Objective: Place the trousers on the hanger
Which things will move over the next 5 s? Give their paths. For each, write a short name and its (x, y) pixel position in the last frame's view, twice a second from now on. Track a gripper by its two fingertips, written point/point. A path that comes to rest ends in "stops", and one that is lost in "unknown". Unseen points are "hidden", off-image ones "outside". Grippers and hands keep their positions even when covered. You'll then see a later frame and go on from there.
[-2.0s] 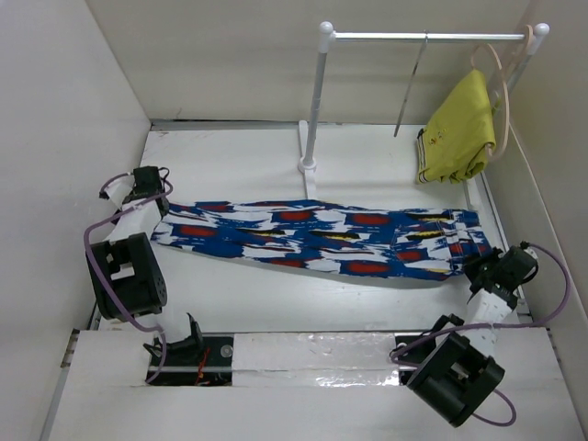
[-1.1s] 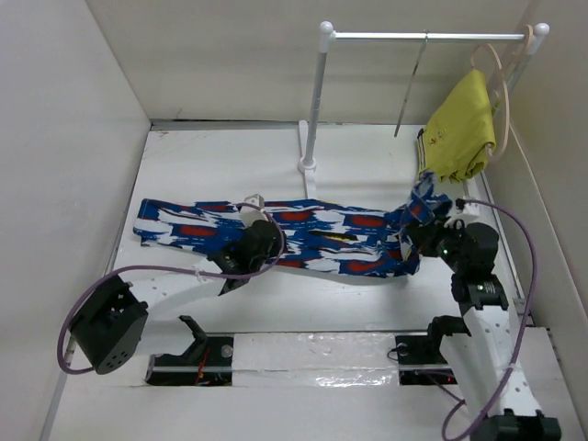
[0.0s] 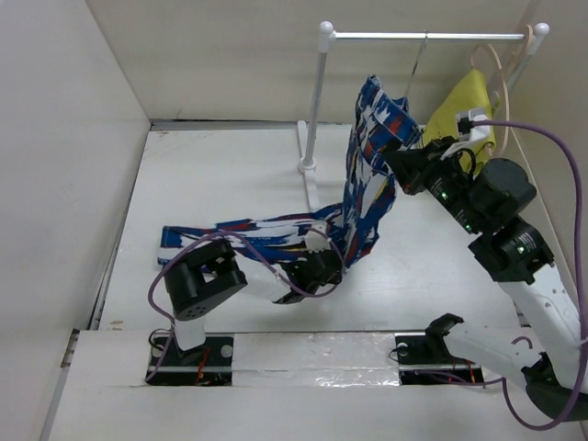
blue patterned trousers: (317, 200) (338, 213) (297, 241) (265, 263) (259, 265) stops
grey metal hanger: (411, 85) (411, 85) (411, 85) (411, 85) (410, 85) (409, 85) (409, 85) (412, 82) (414, 77) (421, 82) (396, 141)
robot's left gripper: (339, 265)/(341, 264) (334, 257)/(336, 257) (228, 203)/(230, 202) (178, 211)/(181, 209) (222, 213)/(226, 211) (296, 231)/(298, 231) (293, 225)/(299, 226) (292, 224)/(298, 224) (294, 225)/(302, 226) (295, 225)/(306, 227) (326, 212)/(336, 214)
robot's right gripper: (384, 150)/(384, 150) (373, 158)/(373, 158) (282, 174)/(282, 174) (199, 265)/(209, 253) (263, 218)/(263, 218) (412, 102)/(443, 103) (397, 98)/(423, 97) (400, 105)/(409, 105) (411, 106)/(411, 106) (430, 110)/(430, 110) (407, 171)/(407, 171)

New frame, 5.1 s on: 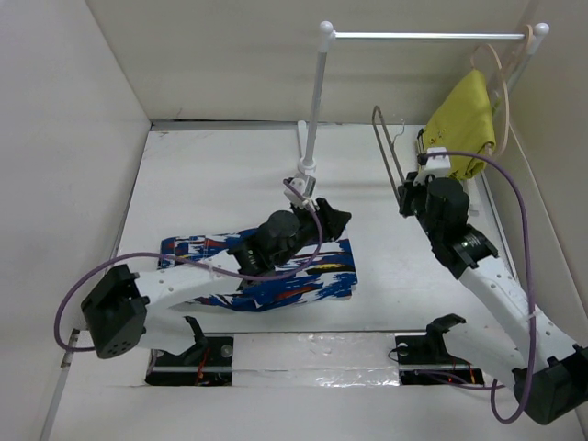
grey metal hanger: (390, 157) (378, 181) (371, 187) (371, 190) (371, 197) (368, 212) (370, 219) (372, 224) (371, 226) (374, 227) (373, 231)
robot's left gripper: (340, 211)/(350, 214) (369, 209)/(380, 210) (378, 194)/(390, 194) (381, 198)/(387, 198) (367, 220)/(370, 219) (366, 230)/(368, 230) (367, 237)/(369, 238) (368, 245)/(370, 245) (366, 249)/(368, 249) (364, 253)/(371, 254) (363, 268)/(369, 269)
robot's right gripper: (400, 185)/(400, 185) (391, 209)/(391, 209) (385, 214)/(385, 214) (379, 220)/(379, 220) (372, 226)/(389, 222) (366, 226)/(376, 223) (363, 221)/(372, 218) (362, 224)/(368, 222) (358, 227)/(361, 226) (363, 226)/(366, 225) (363, 228)/(365, 228)

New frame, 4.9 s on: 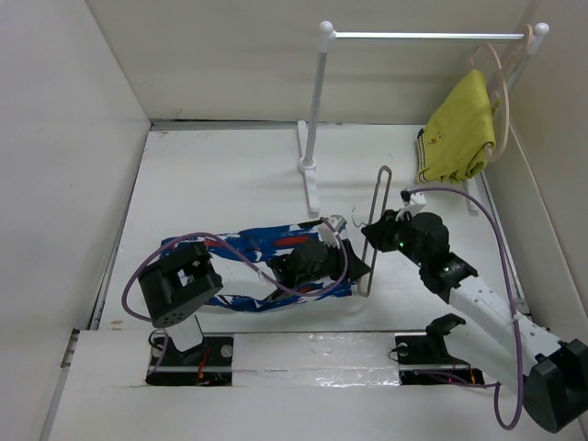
blue patterned trousers: (259, 266) (259, 266) (259, 266) (259, 266) (259, 266) (260, 264) (265, 262) (278, 258) (290, 253) (299, 248) (314, 242)
grey metal hanger: (373, 231) (374, 231) (369, 240) (355, 249) (351, 251) (350, 248) (347, 243) (351, 239) (360, 236) (348, 234) (325, 239)
robot's left gripper: (363, 266)/(370, 268) (364, 268)/(366, 269) (358, 267)/(360, 267) (351, 276)/(353, 275) (347, 277)/(349, 276) (346, 273)/(348, 272) (341, 268)/(343, 267) (347, 267)/(349, 267) (364, 264)/(367, 263) (355, 261)/(358, 260) (324, 269)/(326, 268)
robot's right gripper: (362, 228)/(365, 228) (360, 231)/(364, 230) (364, 240)/(377, 235) (363, 249)/(363, 249) (347, 254)/(352, 252) (341, 250)/(345, 249) (356, 242)/(356, 242) (365, 235)/(365, 235) (356, 226)/(356, 226) (374, 209)/(374, 209) (401, 218)/(401, 218)

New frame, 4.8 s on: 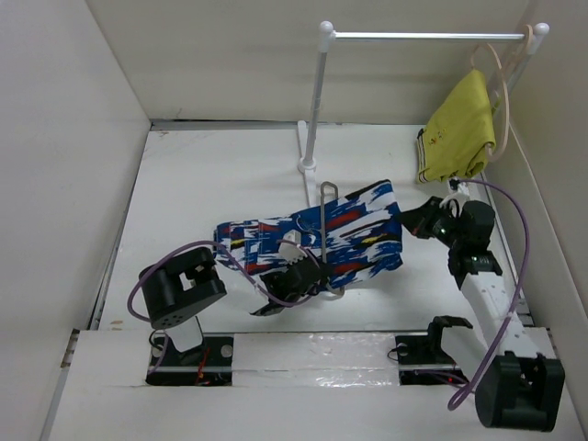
blue patterned trousers: (314, 241) (315, 245) (312, 252) (308, 260) (304, 263) (301, 246) (314, 219) (357, 169) (384, 130) (390, 117) (403, 114)
grey metal hanger: (328, 238) (318, 242) (310, 248) (310, 252) (311, 254) (309, 232) (326, 206) (364, 145) (388, 97) (396, 83) (408, 77)
robot's left gripper: (329, 268)/(331, 267) (311, 269)/(313, 268) (310, 275)/(312, 274) (308, 272)/(311, 272) (309, 274)/(313, 274) (310, 273)/(313, 273) (303, 233)/(314, 235) (272, 219)/(282, 219) (275, 231)/(287, 232) (278, 237)/(290, 237) (285, 240)/(297, 241)
robot's right gripper: (397, 213)/(397, 213) (412, 228)/(412, 228) (411, 232)/(414, 233) (362, 224)/(362, 224) (306, 256)/(314, 255) (296, 254)/(297, 254) (308, 220)/(309, 220) (350, 166)/(350, 166) (363, 91)/(363, 92) (375, 81)/(375, 82) (396, 62)/(395, 63)

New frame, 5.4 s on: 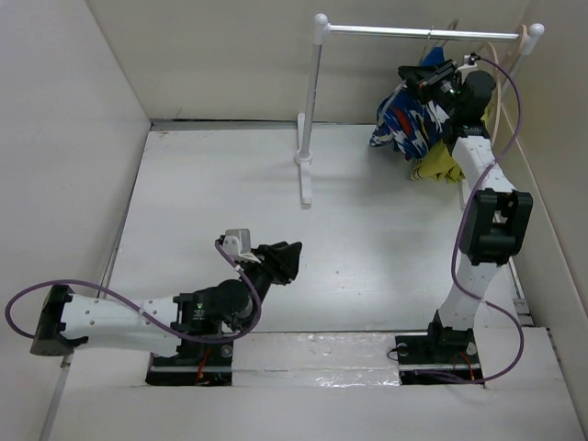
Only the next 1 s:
blue patterned trousers: (413, 111) (402, 118) (403, 115)
grey metal hanger: (422, 72) (414, 83) (420, 80)
robot's left gripper: (287, 241)/(300, 242) (299, 213)/(312, 214) (294, 205)/(307, 205)
robot's right gripper: (400, 69)/(400, 70) (410, 72)/(415, 87) (417, 151)/(435, 155)

